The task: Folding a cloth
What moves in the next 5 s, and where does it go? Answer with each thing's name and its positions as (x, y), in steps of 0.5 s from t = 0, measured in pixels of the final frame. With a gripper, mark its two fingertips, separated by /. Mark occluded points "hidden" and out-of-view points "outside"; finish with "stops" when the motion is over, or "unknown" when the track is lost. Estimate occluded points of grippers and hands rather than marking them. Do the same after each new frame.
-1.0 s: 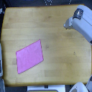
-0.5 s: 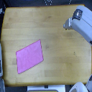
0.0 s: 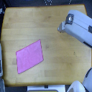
pink cloth: (30, 57) (30, 57) (30, 57) (30, 57) (30, 57) (30, 57) (30, 57) (31, 57) (31, 57) (32, 57) (31, 57)
robot gripper: (58, 29)/(60, 32) (45, 34)/(48, 37) (36, 41)/(40, 44) (34, 44)/(38, 47) (33, 47)/(37, 50) (33, 50)/(38, 52) (35, 52)/(38, 53) (37, 52)/(38, 53) (37, 52)/(38, 52) (38, 51)/(39, 52) (36, 50)/(37, 51)

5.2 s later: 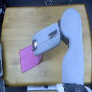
pink cloth: (30, 57) (27, 59) (26, 59) (26, 60) (25, 60) (25, 60) (25, 60) (25, 60) stops
robot gripper: (34, 50)/(35, 50) (26, 53)/(27, 54) (24, 55)/(25, 56) (21, 57)/(22, 57) (19, 59)/(20, 59) (18, 58)/(21, 59) (17, 58)/(22, 59) (18, 50)/(23, 52) (22, 41)/(27, 44) (32, 35)/(37, 38) (43, 28)/(46, 31)

